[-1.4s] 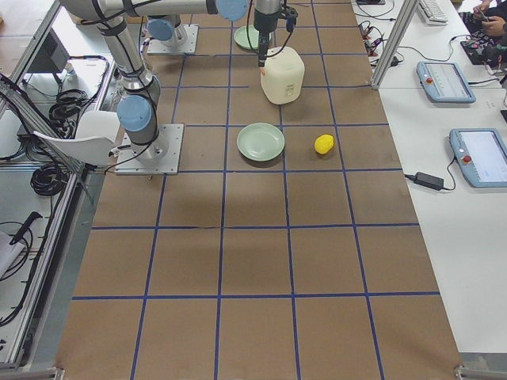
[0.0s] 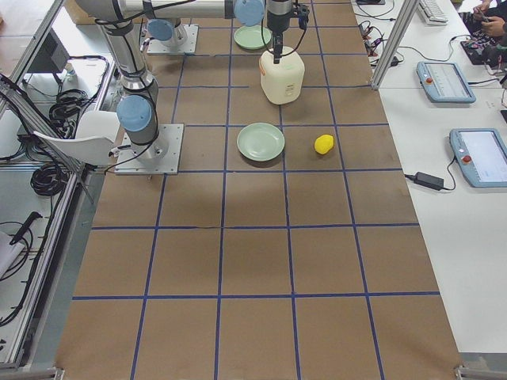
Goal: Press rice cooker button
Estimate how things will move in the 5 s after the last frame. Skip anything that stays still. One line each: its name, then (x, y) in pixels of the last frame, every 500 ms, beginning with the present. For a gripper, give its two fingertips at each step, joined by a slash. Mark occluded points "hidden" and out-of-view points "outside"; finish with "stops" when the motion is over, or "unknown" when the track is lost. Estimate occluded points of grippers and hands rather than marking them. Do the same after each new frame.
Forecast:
cream rice cooker: (282, 75) (282, 75) (282, 75) (282, 75) (282, 75) (282, 75) (282, 75) (282, 75) (282, 71) (282, 67) (281, 62)
robot gripper: (276, 64)/(276, 63) (281, 64)/(281, 63) (285, 64)/(285, 63) (288, 65)/(288, 63) (288, 66)/(288, 64) (289, 67)/(289, 66) (289, 68)/(289, 66) (289, 66)/(289, 64) (290, 54)/(290, 52) (291, 42)/(291, 40) (287, 30)/(287, 28)

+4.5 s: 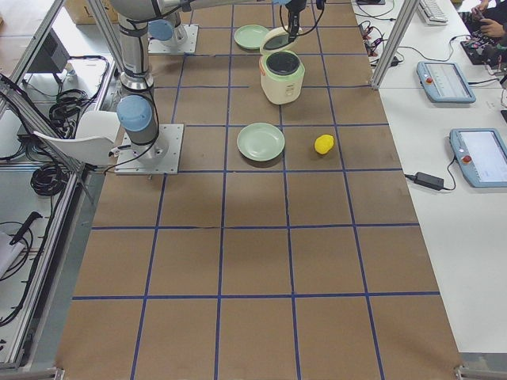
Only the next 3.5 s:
robot gripper: (291, 42)/(291, 40) (287, 30)/(287, 28) (279, 43)/(279, 41) (271, 58)/(271, 56) (266, 66)/(266, 65) stops

